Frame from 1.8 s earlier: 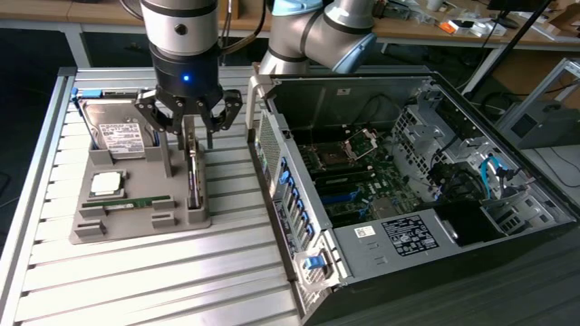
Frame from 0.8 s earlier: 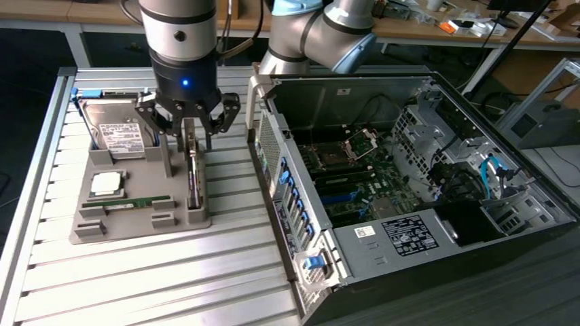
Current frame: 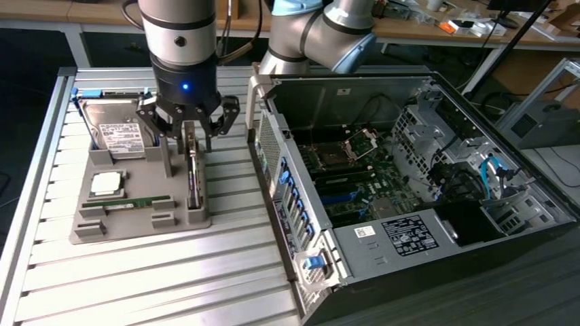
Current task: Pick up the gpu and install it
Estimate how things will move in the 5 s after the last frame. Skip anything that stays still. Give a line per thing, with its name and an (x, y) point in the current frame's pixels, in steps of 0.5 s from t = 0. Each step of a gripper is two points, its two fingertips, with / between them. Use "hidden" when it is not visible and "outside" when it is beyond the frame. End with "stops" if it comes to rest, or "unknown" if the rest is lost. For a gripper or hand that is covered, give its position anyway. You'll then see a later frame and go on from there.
gripper: (224, 141)/(201, 142) (224, 142)/(202, 143) (224, 143)/(202, 144) (224, 144)/(202, 145) (224, 145)/(202, 147) (224, 146)/(202, 147) (223, 147)/(201, 149) (223, 149)/(201, 151) (222, 151)/(201, 153) (222, 154)/(201, 156) (222, 157)/(201, 158)

